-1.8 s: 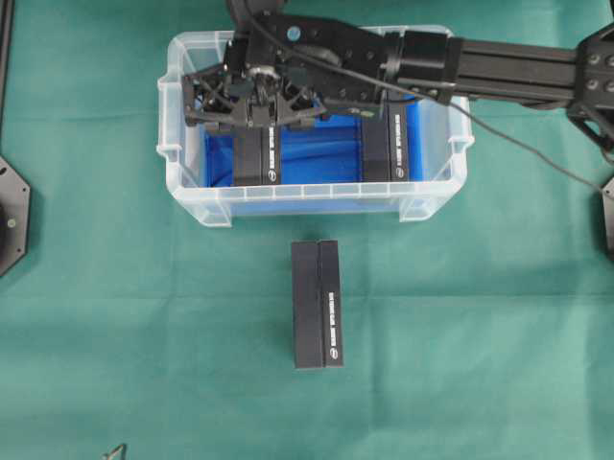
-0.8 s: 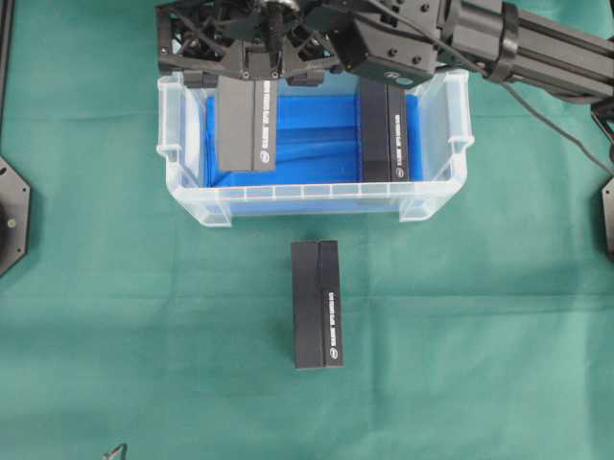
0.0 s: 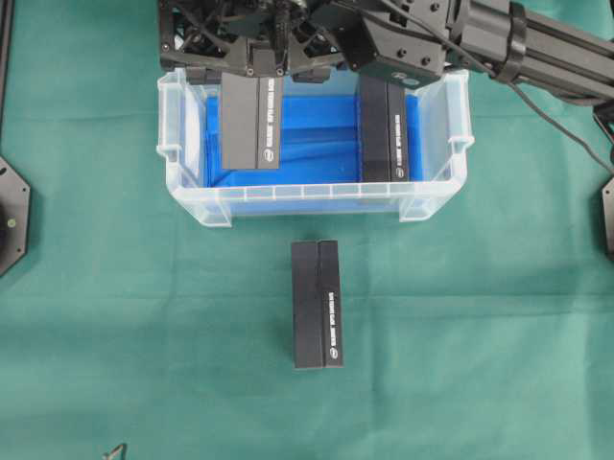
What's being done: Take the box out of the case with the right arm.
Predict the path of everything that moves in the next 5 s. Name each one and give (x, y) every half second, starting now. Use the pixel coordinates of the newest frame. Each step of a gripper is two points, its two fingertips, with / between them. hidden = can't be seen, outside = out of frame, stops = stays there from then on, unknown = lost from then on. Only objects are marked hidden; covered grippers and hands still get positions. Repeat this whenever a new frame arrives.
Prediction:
black camera box: (251, 92) (252, 91) (253, 89) (254, 116) (255, 193) (259, 267) (255, 306) (245, 322) (239, 330) (239, 328) (239, 322)
robot's right gripper: (216, 66)/(279, 73) (216, 65)/(279, 72) (217, 62)/(280, 70) (217, 61)/(280, 68) (216, 153)/(281, 156) (221, 260)/(288, 262) (221, 269)/(288, 270) (215, 308)/(274, 306) (212, 314)/(264, 314) (208, 312)/(259, 314) (209, 312)/(259, 311)

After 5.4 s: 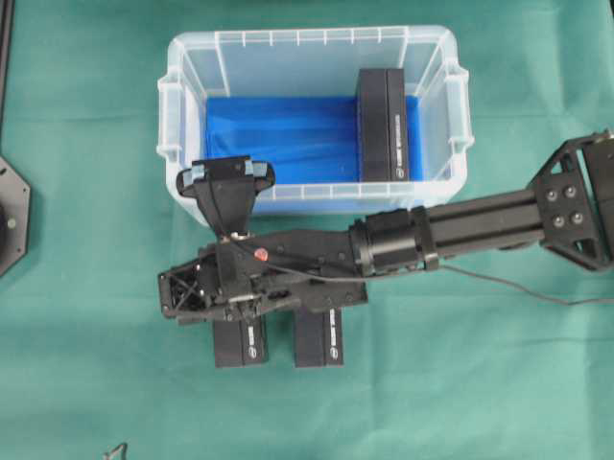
robot's right gripper: (202, 296)/(268, 295) (206, 293)/(273, 291) (204, 262)/(279, 260) (221, 254)/(294, 250) (297, 244)/(373, 239) (439, 244)/(515, 243) (542, 242)/outside (537, 213)/(610, 215) (530, 121)/(601, 123) (527, 101)/(596, 104) (527, 101)/(597, 104)

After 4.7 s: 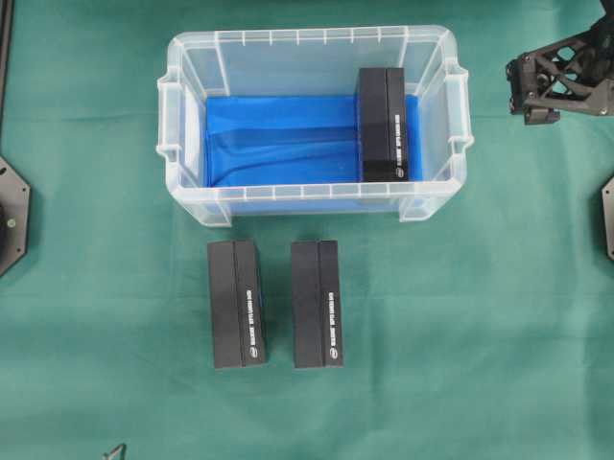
robot's right gripper: (527, 101)/(596, 104) (527, 101)/(596, 104) (461, 92)/(528, 97) (367, 91)/(434, 92) (358, 94)/(425, 94) (359, 95)/(426, 95) (359, 95)/(426, 95) (357, 98)/(424, 97) (354, 103)/(421, 102) (349, 108)/(418, 107) (352, 110)/(419, 109)

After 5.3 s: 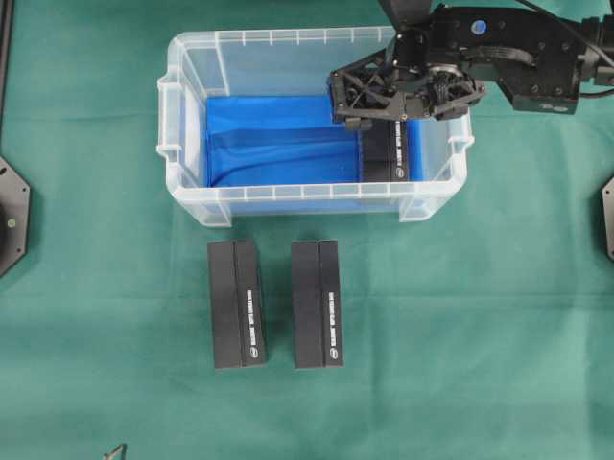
black camera box: (383, 126) (383, 126) (383, 126) (383, 126) (381, 128) (379, 118) (387, 108) (396, 97) (404, 89) stops
robot's right gripper: (355, 111)/(420, 111) (344, 122)/(406, 123) (344, 125)/(404, 126) (356, 127)/(402, 131) (356, 126)/(402, 131) (356, 110)/(405, 113) (369, 88)/(425, 90) (379, 63)/(441, 66) stops

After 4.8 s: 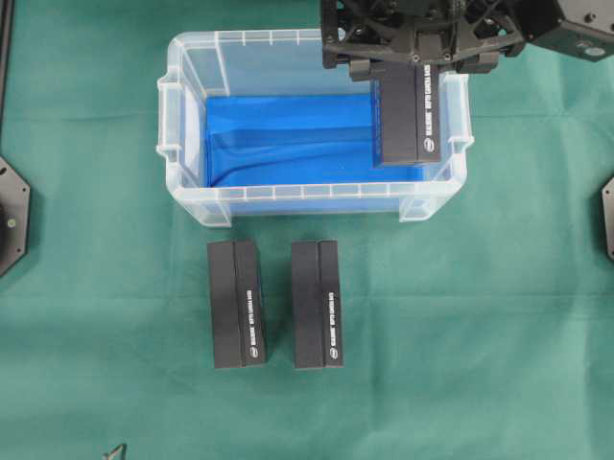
black camera box: (404, 87) (405, 90) (404, 96) (409, 185) (412, 255) (411, 279) (410, 302) (406, 318) (404, 316) (409, 309) (407, 309)
robot's right gripper: (380, 61)/(442, 64) (380, 61)/(442, 63) (379, 66)/(441, 68) (378, 150)/(441, 149) (391, 258)/(456, 257) (401, 268)/(466, 268) (383, 285)/(440, 288) (386, 304)/(436, 307) (383, 303)/(430, 307) (382, 298)/(448, 303) (377, 296)/(445, 301)

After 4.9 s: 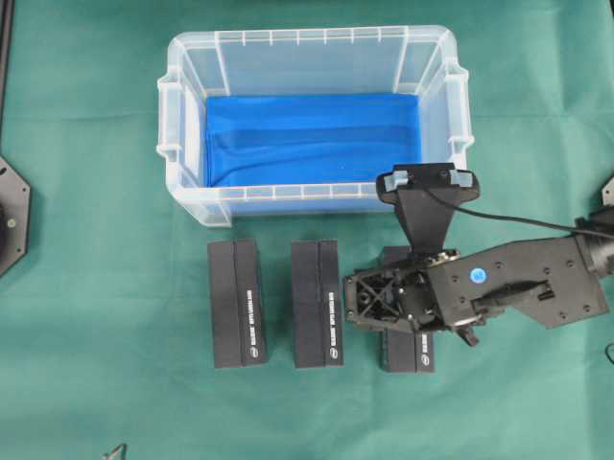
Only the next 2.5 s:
robot's right gripper: (377, 298)/(444, 303) (382, 277)/(459, 283) (392, 268)/(471, 273) (468, 260)/(548, 268) (546, 251)/outside (546, 197)/outside

